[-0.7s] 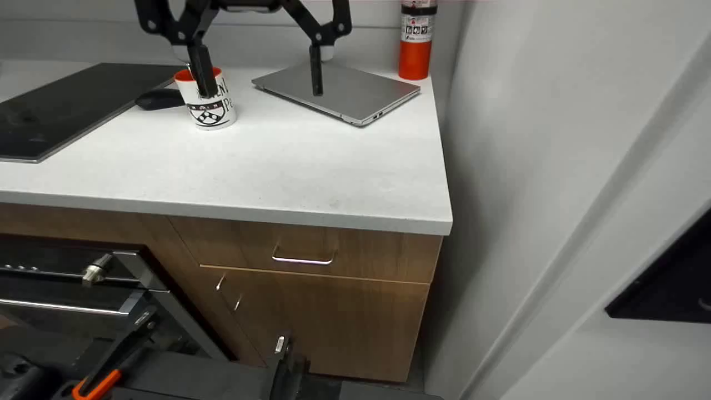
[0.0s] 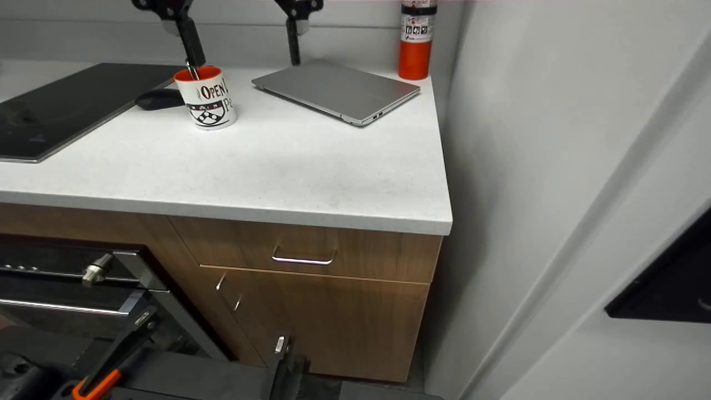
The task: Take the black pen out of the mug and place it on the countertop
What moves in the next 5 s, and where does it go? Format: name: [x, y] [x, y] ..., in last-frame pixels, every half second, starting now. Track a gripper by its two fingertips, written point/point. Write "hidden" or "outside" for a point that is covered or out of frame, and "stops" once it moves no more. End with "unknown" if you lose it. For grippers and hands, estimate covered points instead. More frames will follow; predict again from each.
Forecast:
black pen: [201, 87] [201, 87] [201, 87] [201, 87] [201, 87] [201, 87] [202, 86] [203, 80] [201, 57] [198, 34] [218, 95]
gripper: [198, 66]/[295, 66] [178, 47]/[267, 45] [158, 27]/[238, 25] [144, 16]/[214, 13] [151, 34]/[213, 32] [160, 51]/[213, 49] [179, 60]/[211, 59] [194, 57]/[201, 56] [192, 34]/[198, 33] [190, 12]/[196, 11] [213, 65]/[220, 64]

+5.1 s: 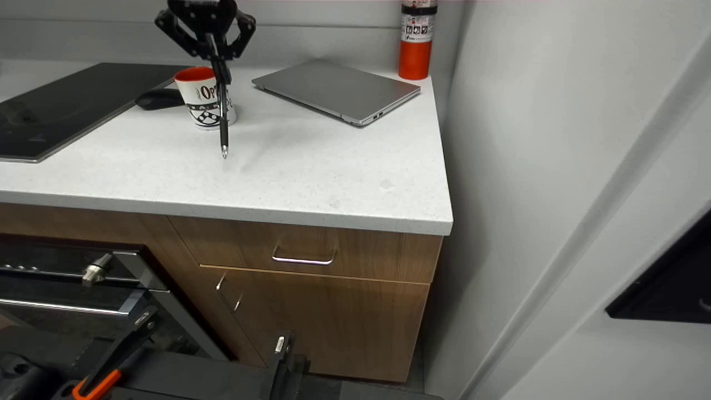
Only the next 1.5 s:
black pen: [223, 117] [232, 141] [266, 158] [269, 159]
gripper: [220, 84]/[228, 83] [235, 118]/[242, 117] [226, 113]/[263, 117] [221, 107]/[273, 113]

